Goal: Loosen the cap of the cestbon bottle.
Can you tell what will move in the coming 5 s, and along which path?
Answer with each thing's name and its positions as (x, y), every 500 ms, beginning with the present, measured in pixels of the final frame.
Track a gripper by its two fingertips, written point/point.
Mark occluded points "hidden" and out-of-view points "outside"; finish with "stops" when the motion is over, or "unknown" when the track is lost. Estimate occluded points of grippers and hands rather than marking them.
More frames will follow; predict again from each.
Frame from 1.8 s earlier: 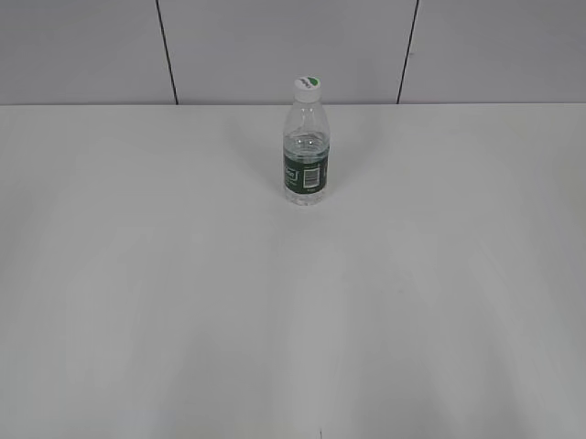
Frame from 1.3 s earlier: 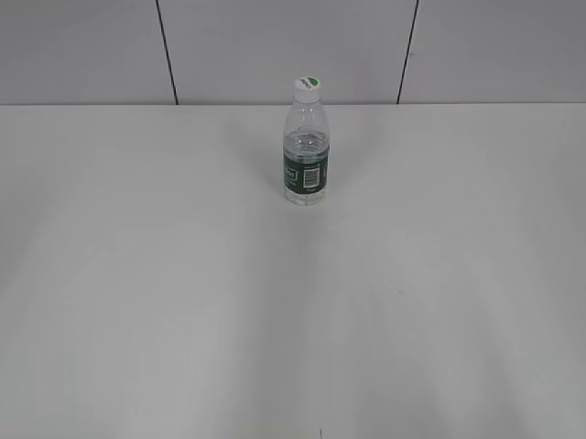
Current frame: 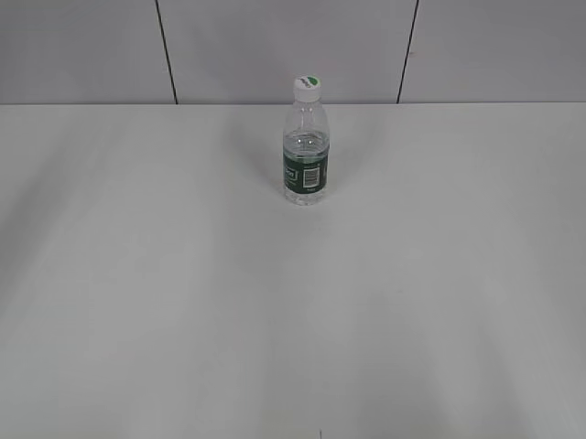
robot's left gripper: outside outside (178, 59)/(195, 73) (237, 132)/(251, 146) (249, 146)/(271, 167) (254, 136)/(278, 156) (281, 148)/(304, 169) (298, 149)/(320, 169) (313, 153)/(335, 173) (319, 153)/(338, 169) (320, 153)/(337, 168)

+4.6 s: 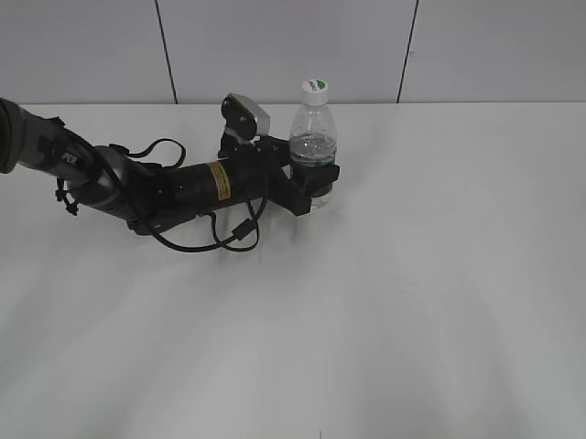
clear water bottle with green label: (313, 151) (313, 151) (299, 140) (279, 145) (281, 196) (284, 219) stops
white and green bottle cap: (315, 91) (315, 91) (295, 75) (275, 71) (281, 130) (286, 156) stops
robot's left gripper: (319, 153)/(337, 169) (321, 153)/(338, 168) (314, 141)/(327, 160) (294, 149)/(306, 172) (294, 201)/(306, 225) (295, 220)/(306, 244) stops

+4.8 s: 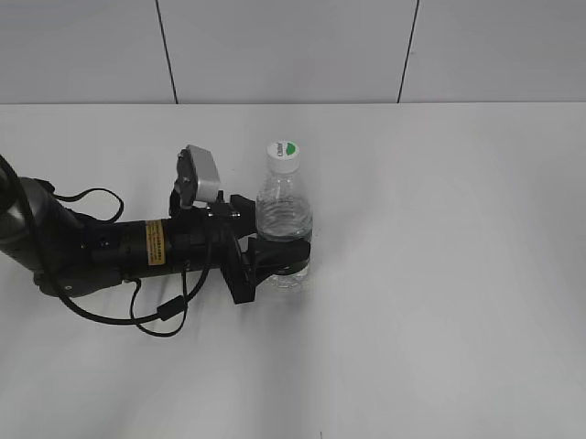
robot's right gripper: outside outside (452, 58)/(499, 49) (377, 99)/(421, 85) (312, 112)/(364, 104) (273, 147)/(328, 140) (255, 152)/(308, 144) (260, 151)/(312, 142) (259, 152)/(310, 143) (264, 163)/(313, 154) (276, 161)/(303, 155)

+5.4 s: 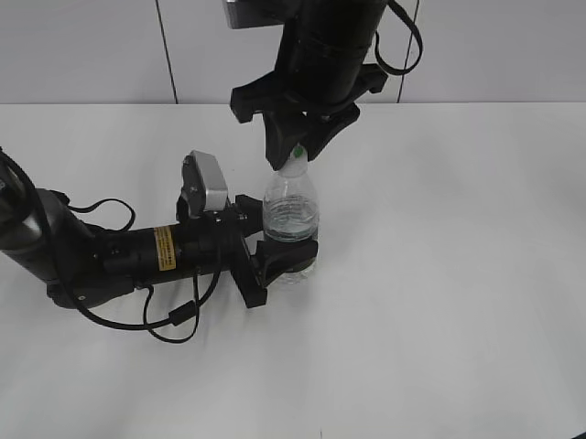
robot's right gripper: (277, 163)/(301, 154) (282, 167)/(294, 150) (287, 170)/(283, 148) (295, 169)/(280, 148) (298, 169)/(279, 148) (287, 181)/(272, 140) (254, 133)/(294, 108) (254, 130)/(309, 122) (257, 167)/(308, 156) (274, 163)/(306, 155) (279, 164)/(302, 154)

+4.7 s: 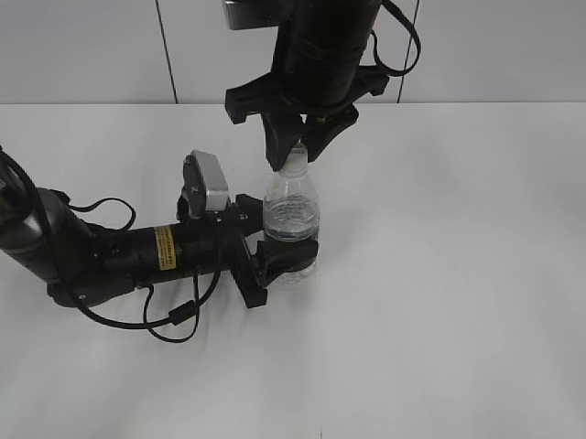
robot's right gripper: (278, 163)/(303, 155) (281, 165)/(302, 153) (288, 169)/(294, 148) (298, 169)/(284, 147) (300, 167)/(282, 147) (288, 176)/(274, 144) (274, 169)/(277, 132) (253, 125)/(288, 102) (264, 107)/(311, 95) (272, 146)/(318, 133) (266, 160)/(310, 147)

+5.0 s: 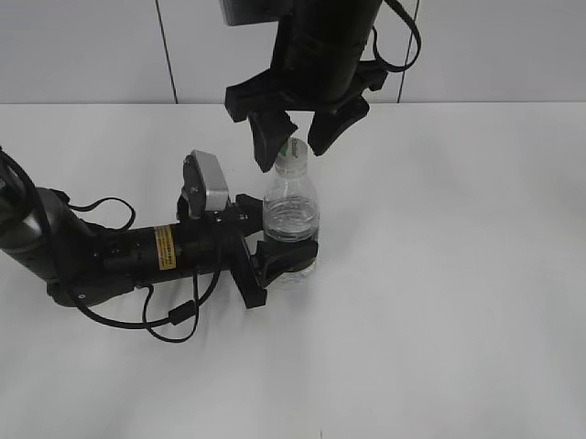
white and green bottle cap: (291, 154) (291, 154) (291, 154) (291, 154) (296, 141) (305, 103) (369, 58) (477, 45) (519, 135) (474, 187) (465, 211)
robot's right gripper: (266, 163)/(310, 149) (278, 162)/(304, 153) (283, 166)/(298, 150) (292, 168)/(290, 146) (304, 164)/(290, 142) (316, 120)/(299, 96) (346, 62)/(359, 39) (468, 50)/(493, 41) (496, 147)/(520, 143) (457, 194)/(477, 190) (450, 215)/(470, 212)

